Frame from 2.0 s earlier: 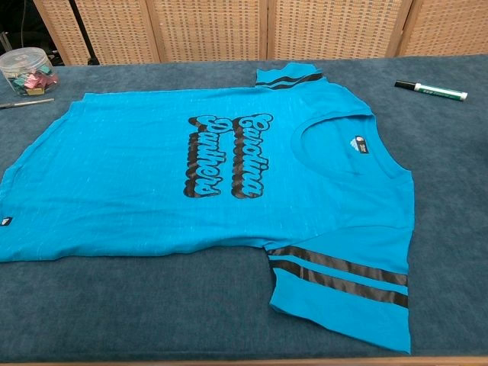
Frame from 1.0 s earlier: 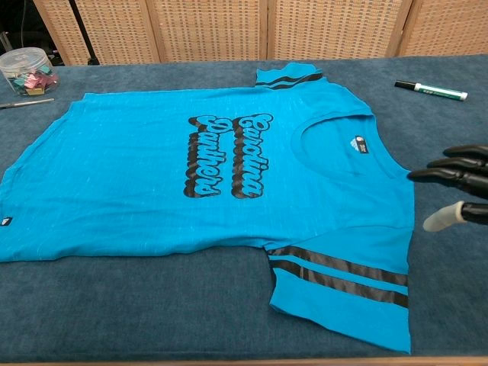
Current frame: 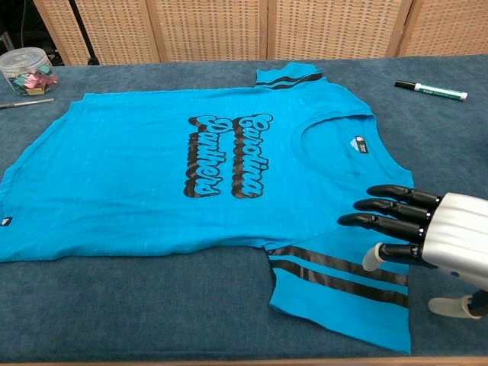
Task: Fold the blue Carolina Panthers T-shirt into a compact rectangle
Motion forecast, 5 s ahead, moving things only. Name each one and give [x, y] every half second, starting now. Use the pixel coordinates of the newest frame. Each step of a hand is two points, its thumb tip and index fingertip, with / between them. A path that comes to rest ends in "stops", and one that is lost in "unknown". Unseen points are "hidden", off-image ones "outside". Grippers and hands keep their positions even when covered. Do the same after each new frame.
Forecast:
left robot hand: outside outside outside outside outside outside outside outside outside [0, 255]/[21, 226] [0, 251]/[13, 233]
right robot hand: [429, 305]/[366, 268] [415, 320]/[346, 284] [389, 315]/[322, 276] [370, 291]/[325, 272] [367, 290]/[356, 283] [375, 294]/[372, 290] [383, 294]/[380, 290] [386, 293]/[382, 289] [387, 291]/[383, 287] stops

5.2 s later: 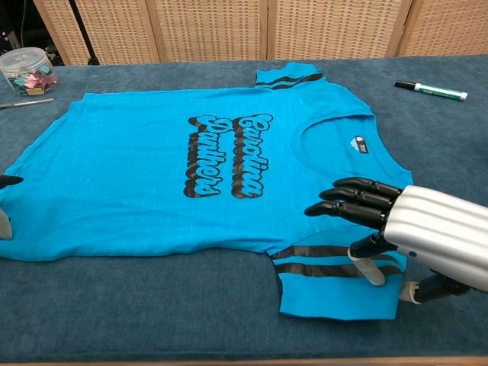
blue Carolina Panthers T-shirt: [217, 184] [217, 184] [218, 192] [218, 215] [217, 244] [218, 256] [220, 262] [222, 261] [230, 214] [229, 174] [220, 160]
left robot hand: [0, 249]/[8, 237] [0, 244]/[0, 237] [0, 247]/[0, 240] outside outside outside outside outside [0, 149]/[0, 137] [21, 118]/[24, 109] [44, 102]/[46, 95]
right robot hand: [385, 288]/[382, 284] [386, 288]/[383, 283] [400, 304]/[395, 299] [430, 334]/[424, 331] [467, 364]/[457, 364] [486, 364]/[483, 364] [486, 364]/[486, 364] [486, 364]/[486, 364] [449, 202]/[440, 194] [383, 84]/[373, 70] [339, 65]/[333, 51]

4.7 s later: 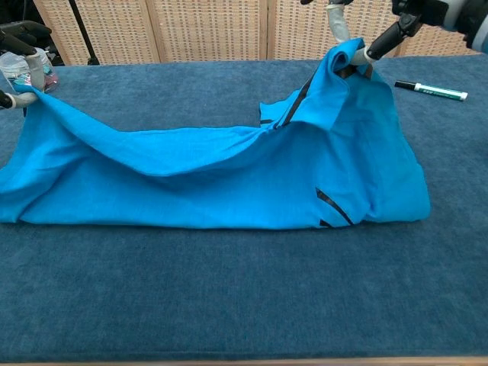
blue Carolina Panthers T-shirt: [226, 162] [217, 158] [218, 162] stops
left robot hand: [35, 97]/[40, 90] [50, 106]/[50, 98] [57, 121]/[69, 99] [36, 109]/[43, 56] [28, 107]/[35, 51] [27, 109]/[37, 52] [11, 128]/[30, 69] [3, 145]/[29, 85] [23, 145]/[51, 90] [56, 129]/[75, 88] [69, 140]/[77, 128]
right robot hand: [352, 59]/[345, 45] [330, 69]/[326, 56] [326, 77]/[323, 65] [320, 79]/[318, 67] [325, 98]/[323, 57] [326, 87]/[323, 35] [400, 89]/[384, 20] [454, 93]/[429, 12] outside outside outside

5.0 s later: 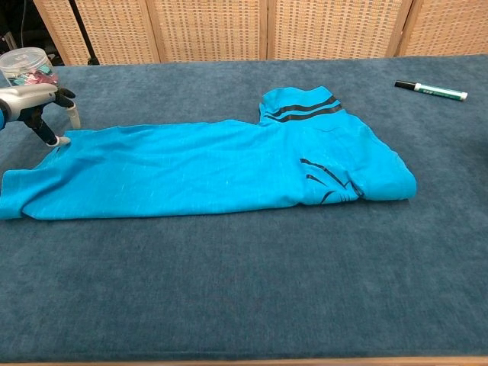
blue Carolina Panthers T-shirt: [217, 163] [217, 163] [217, 163] [217, 163] [217, 163] [217, 163] [216, 163] [211, 161] [160, 153] [98, 149] [69, 149]
left robot hand: [69, 140]/[77, 128] [72, 142]/[78, 130] [71, 142]/[77, 131] [71, 143]/[77, 132] [72, 144]/[77, 132] [74, 145]/[76, 134] [73, 145]/[72, 136] [61, 138]/[59, 129] [14, 124]/[11, 115] outside outside

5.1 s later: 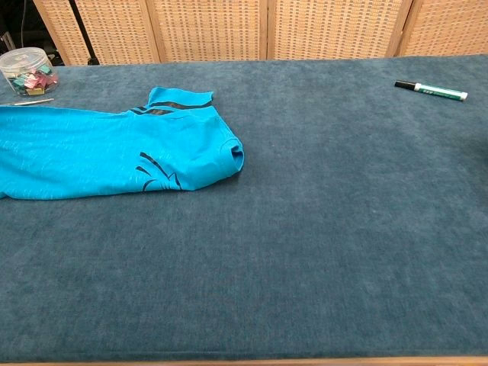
blue Carolina Panthers T-shirt: [65, 149] [80, 151] [100, 146] [116, 140] [133, 144] [142, 145] [145, 147] stops
left robot hand: outside outside [22, 77]/[27, 68] [89, 58]/[94, 50] [140, 78]/[144, 69] [168, 90]/[172, 81] [187, 101]/[192, 92] [197, 109]/[213, 73] [187, 88]/[204, 30] [138, 84]/[148, 26] [99, 114]/[113, 68]

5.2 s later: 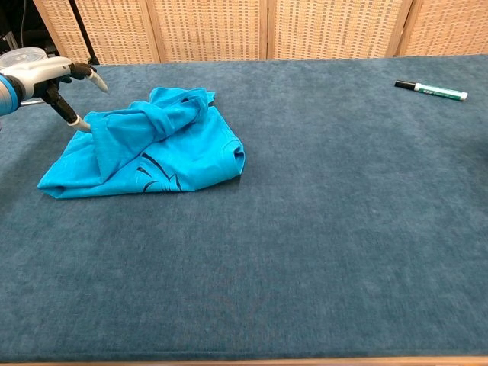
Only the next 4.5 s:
left robot hand: [91, 130]/[107, 91] [96, 133]/[117, 105] [105, 128]/[118, 109] [111, 121]/[118, 107] [119, 106]/[125, 93] [143, 92]/[150, 79] [181, 103]/[192, 93] [205, 129]/[218, 126] [212, 148]/[251, 105] [234, 160]/[284, 92]

